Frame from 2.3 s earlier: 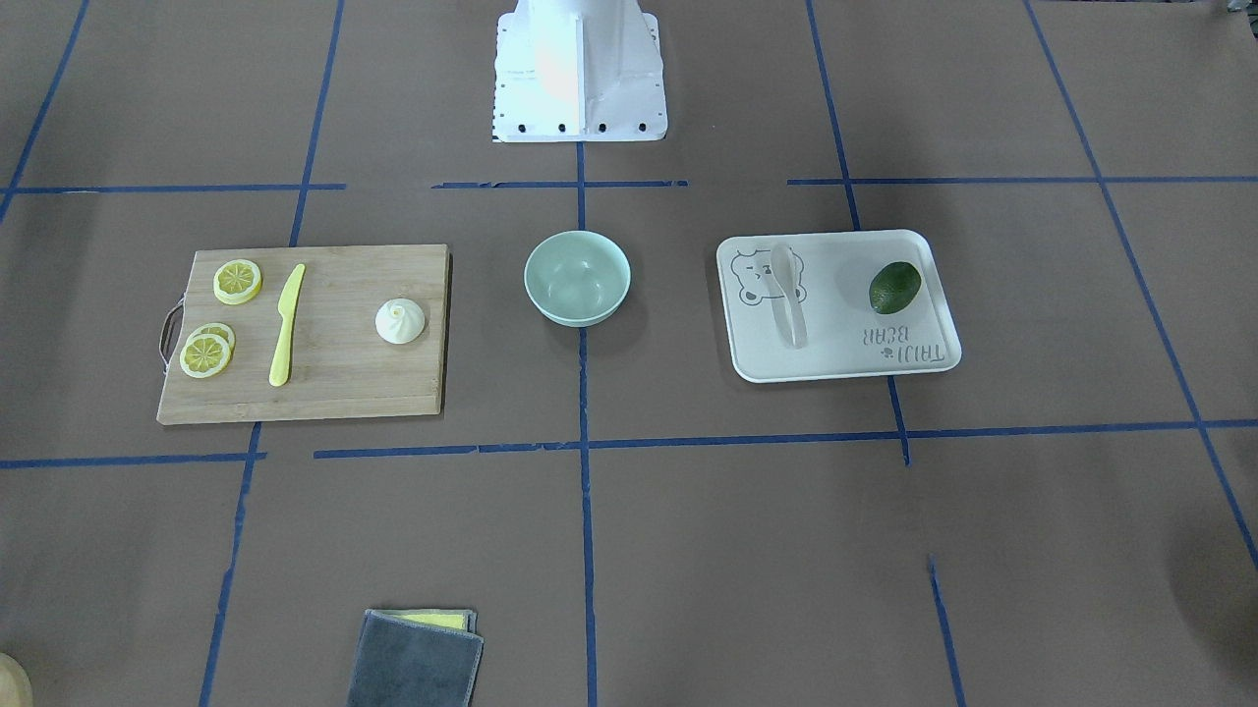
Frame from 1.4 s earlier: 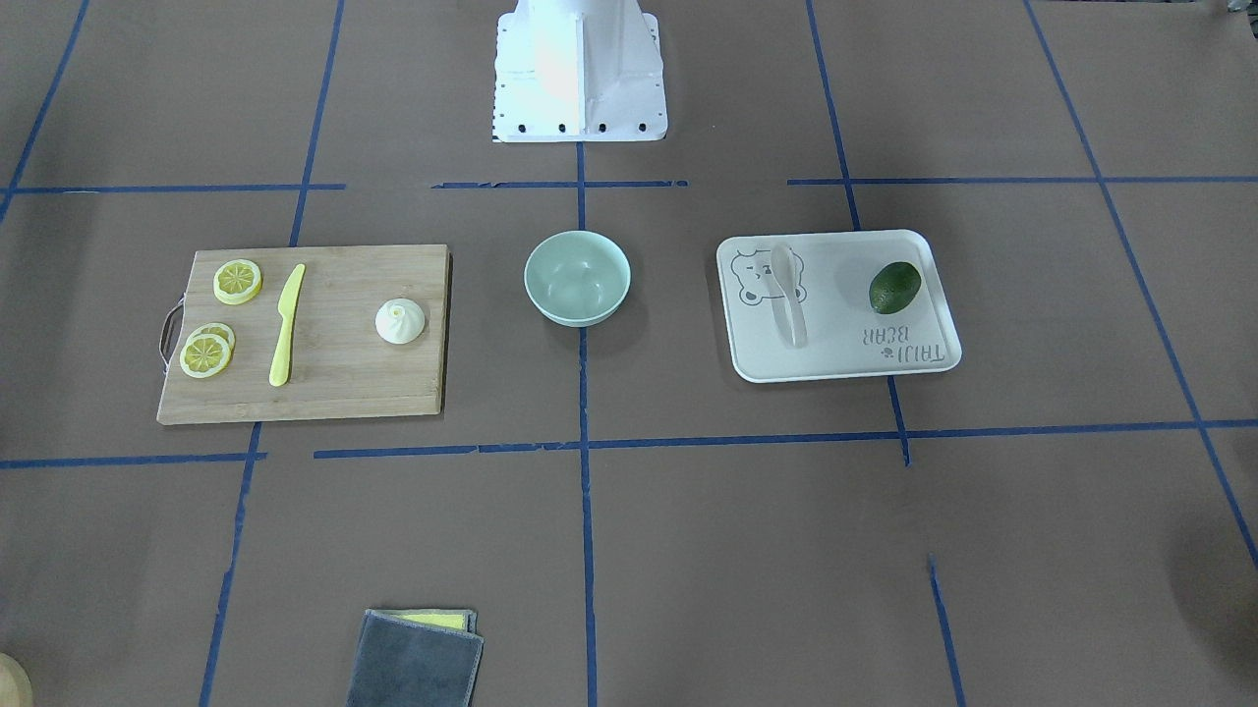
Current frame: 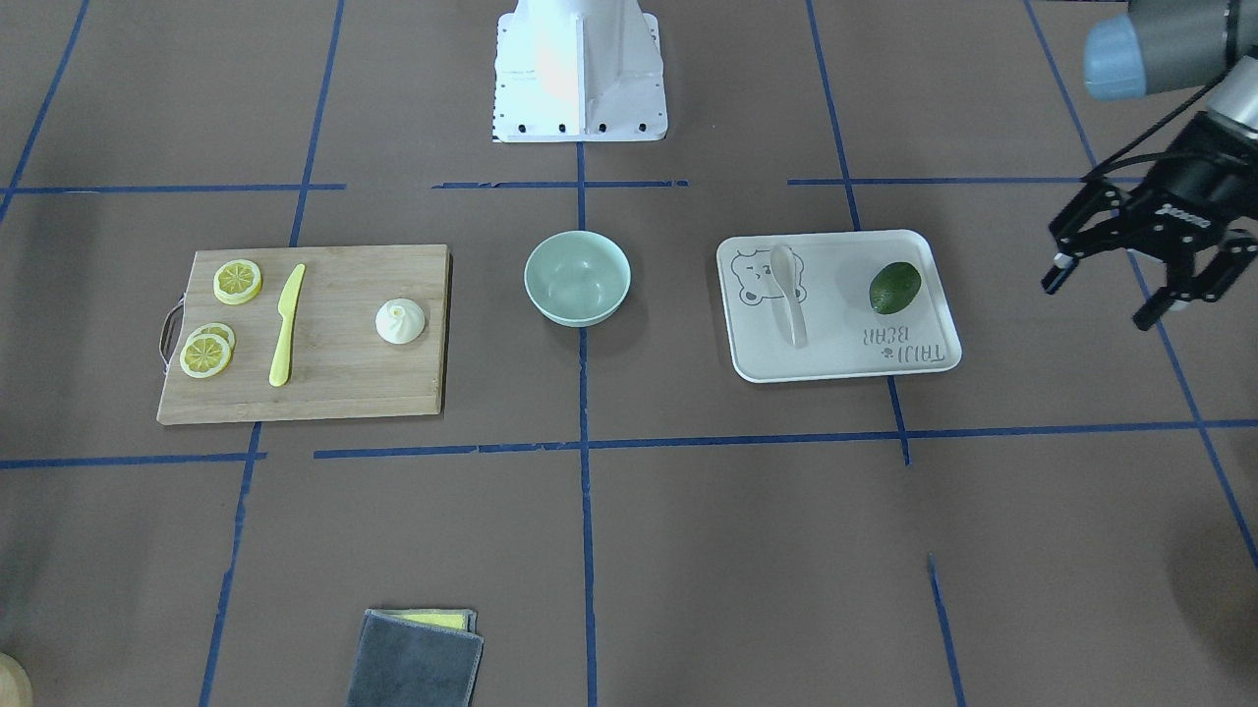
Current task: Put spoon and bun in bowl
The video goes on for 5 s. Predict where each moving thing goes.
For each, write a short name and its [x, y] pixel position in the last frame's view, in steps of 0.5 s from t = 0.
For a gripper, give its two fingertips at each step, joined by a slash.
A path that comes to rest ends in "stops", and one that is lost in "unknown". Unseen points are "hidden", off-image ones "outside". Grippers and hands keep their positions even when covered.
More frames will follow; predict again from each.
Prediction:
robot's left gripper: [1143, 326]/[1054, 293] [969, 331]/[894, 320] [860, 327]/[796, 329] [835, 328]/[781, 331] [824, 323]/[774, 325] [815, 318]/[768, 320] [800, 319]/[777, 320] [776, 312]/[776, 312] [755, 309]/[754, 309] [794, 309]/[760, 309] [827, 305]/[762, 300]

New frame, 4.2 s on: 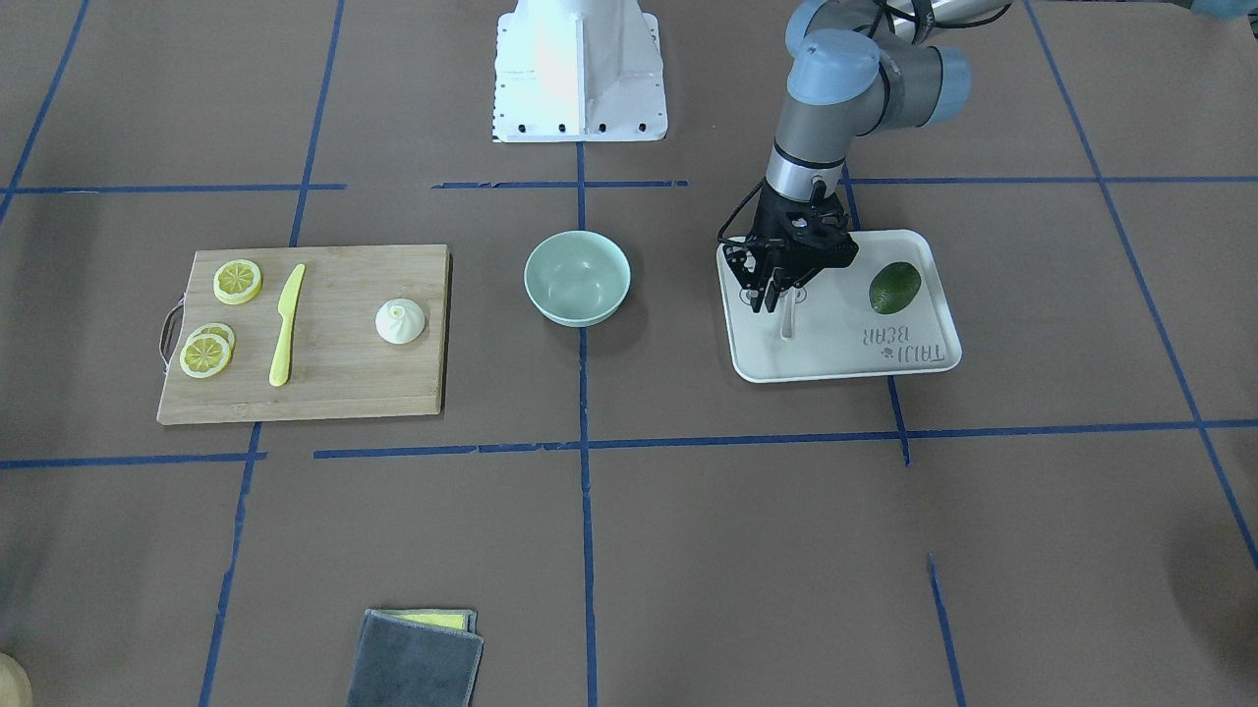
white spoon: [790, 289] [790, 289] [790, 289] [790, 289] [790, 289] [791, 289] [772, 283] [735, 273] [654, 281] [597, 292] [592, 294]
robot's left gripper: [766, 310]/[760, 311] [812, 304]/[756, 301] [835, 308]/[771, 302] [828, 306]/[778, 302] [816, 297]/[769, 292] [806, 296]/[773, 293] [796, 294]/[779, 292] [760, 276]/[742, 274] [652, 269]/[633, 269] [595, 286]/[577, 289] [616, 281]/[579, 286]

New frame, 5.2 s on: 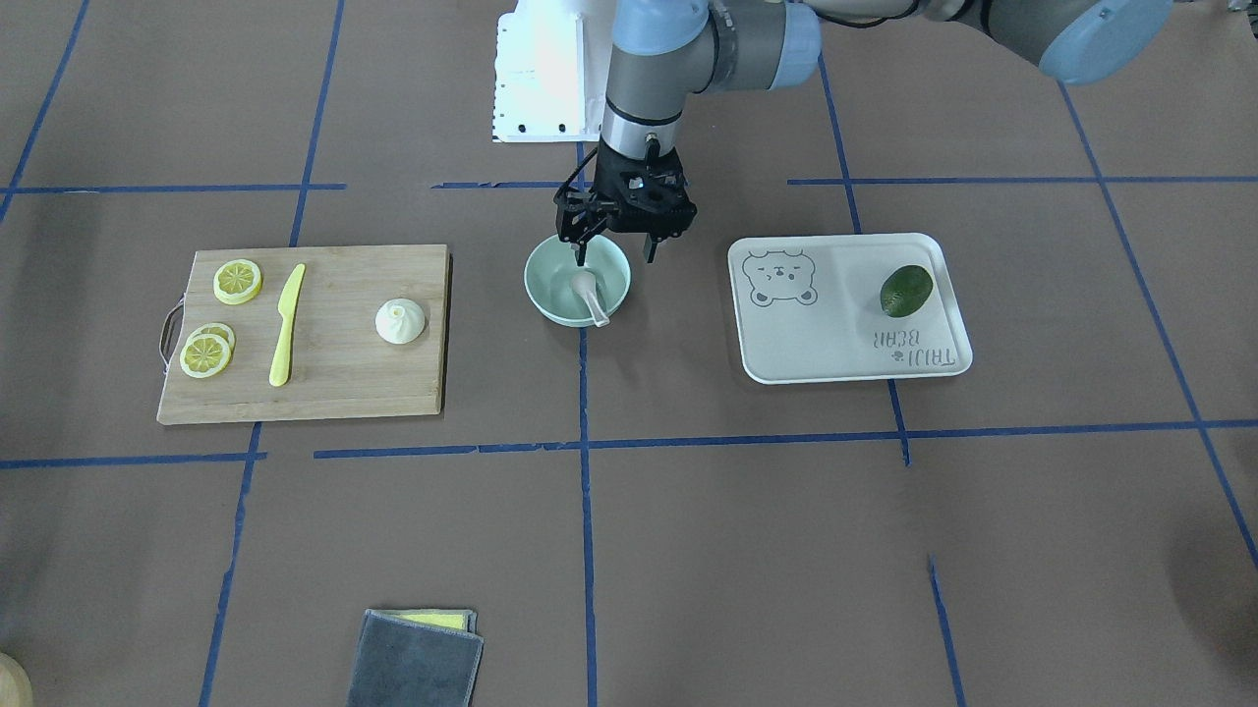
white bun: [399, 320] [399, 320] [399, 320] [399, 320] [399, 320] [399, 320] [403, 320] [412, 320] [466, 308] [541, 292] [558, 285]
robot's left gripper: [643, 265]/[587, 267] [816, 296]/[738, 279] [1226, 350]/[1123, 318] outside outside outside outside stops
robot's right gripper: outside outside outside [48, 285]/outside [291, 277]/[206, 300] [403, 281]/[332, 295] [433, 300]/[377, 313] [422, 309]/[405, 312] [466, 300]/[459, 302] [545, 267]/[540, 268] [584, 248]/[531, 257]

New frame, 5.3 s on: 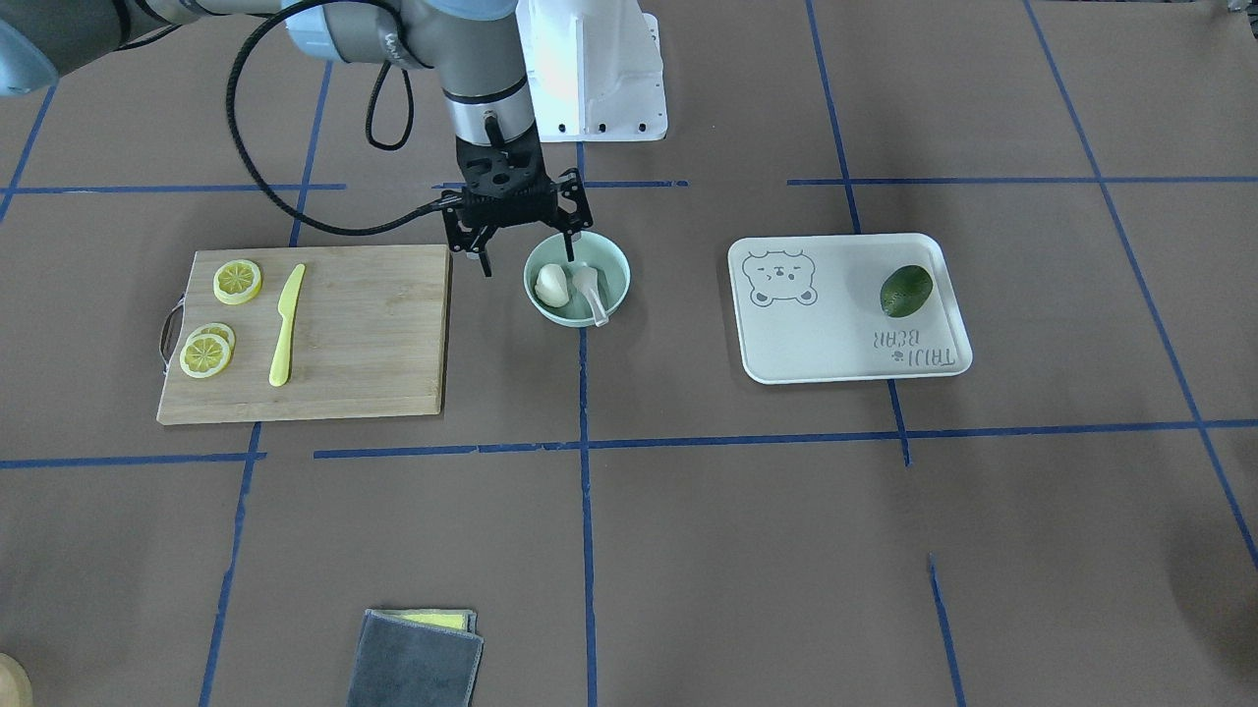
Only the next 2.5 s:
robot's right gripper: [567, 258]/[492, 272] [331, 348]/[237, 375] [6, 349]/outside outside outside outside

